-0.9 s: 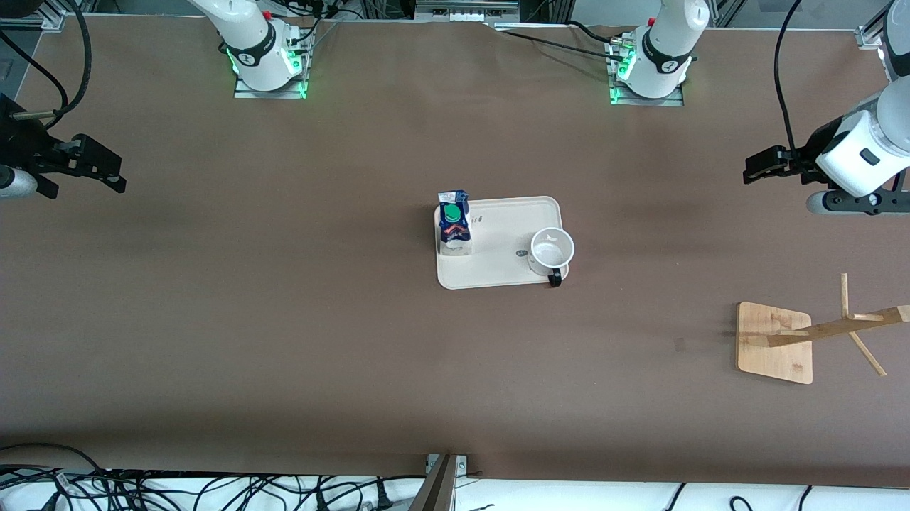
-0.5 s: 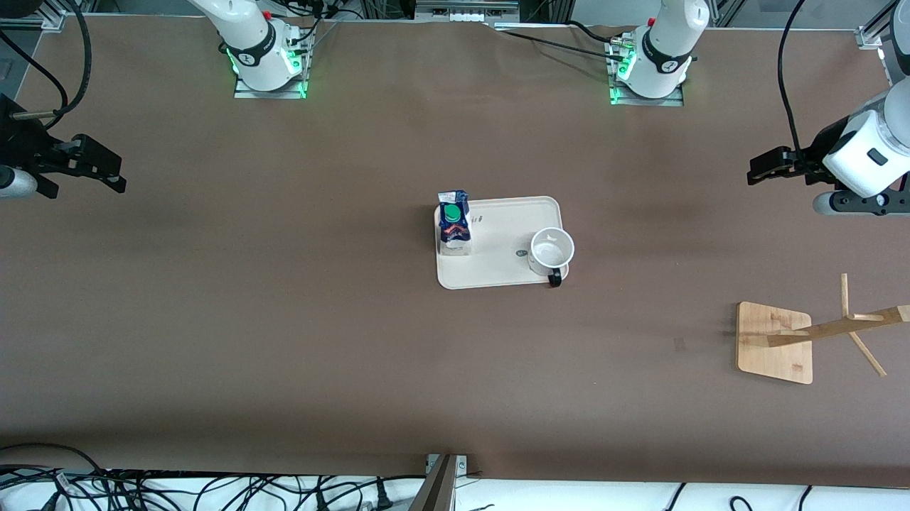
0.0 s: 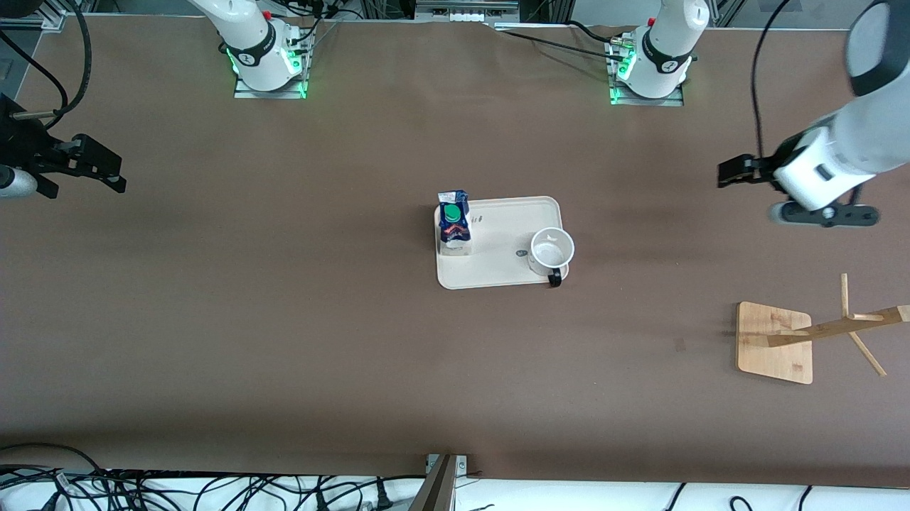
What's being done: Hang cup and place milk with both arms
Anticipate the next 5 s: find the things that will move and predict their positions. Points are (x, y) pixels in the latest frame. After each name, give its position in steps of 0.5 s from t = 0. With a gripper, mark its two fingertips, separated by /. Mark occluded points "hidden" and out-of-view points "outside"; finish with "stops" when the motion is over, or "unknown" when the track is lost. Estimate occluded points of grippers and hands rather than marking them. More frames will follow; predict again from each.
white smiley mug with black handle: (552, 253) (552, 253) (552, 253) (553, 252) (584, 250) (718, 258) (767, 275) (813, 292) (821, 301) (828, 310) (832, 314)
blue and white milk carton: (454, 223) (454, 223) (454, 223) (454, 223) (454, 223) (454, 223) (454, 223) (454, 223) (454, 223) (454, 223) (436, 231)
robot's left gripper: (719, 183)/(771, 185) (590, 219)/(635, 209) (510, 242)/(541, 228) (521, 252)/(536, 246) (546, 248)/(549, 247) (698, 242)/(702, 241) (787, 261)/(791, 261) (799, 277)/(802, 277) (824, 270)/(827, 271) (792, 261)/(825, 269) (775, 224)/(835, 235)
robot's right gripper: (59, 193)/(121, 188) (58, 193)/(121, 188) (58, 193)/(120, 188) (58, 193)/(120, 188) (60, 195)/(122, 190) (132, 210)/(188, 198) (276, 216)/(326, 210) (399, 217)/(444, 218) (428, 214)/(471, 216) (429, 214)/(468, 217) (436, 215)/(460, 218)

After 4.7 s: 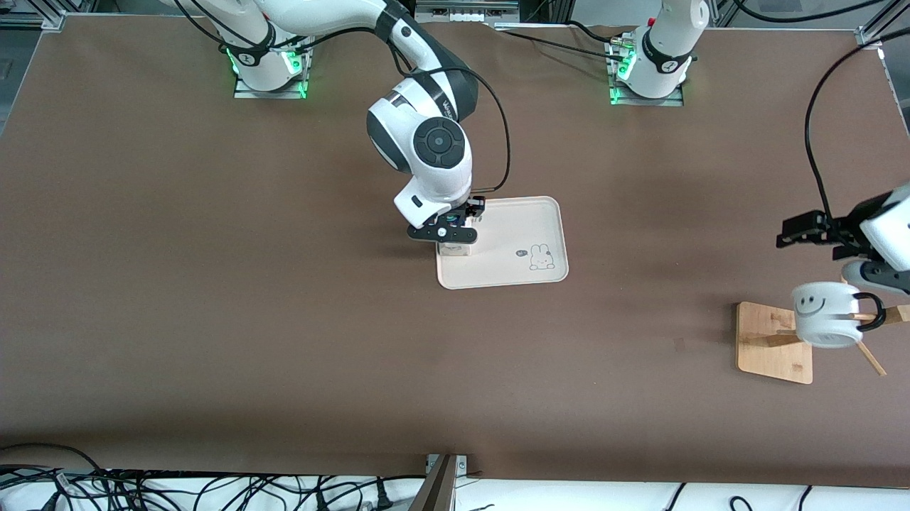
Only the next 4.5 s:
blue and white milk carton: (454, 223) (420, 238) (387, 253) (339, 266) (269, 272) (242, 275) stops
robot's left gripper: (780, 242)/(831, 254) (772, 214)/(835, 221) (781, 196)/(842, 200) (773, 195)/(833, 200) stops
robot's right gripper: (434, 215)/(462, 217) (437, 217)/(459, 218) (403, 220)/(427, 222) (308, 251)/(335, 251) (233, 261)/(259, 259) (210, 253)/(236, 249) (206, 265)/(238, 260) (191, 291)/(237, 283) (149, 263)/(200, 255) (99, 198)/(153, 192)

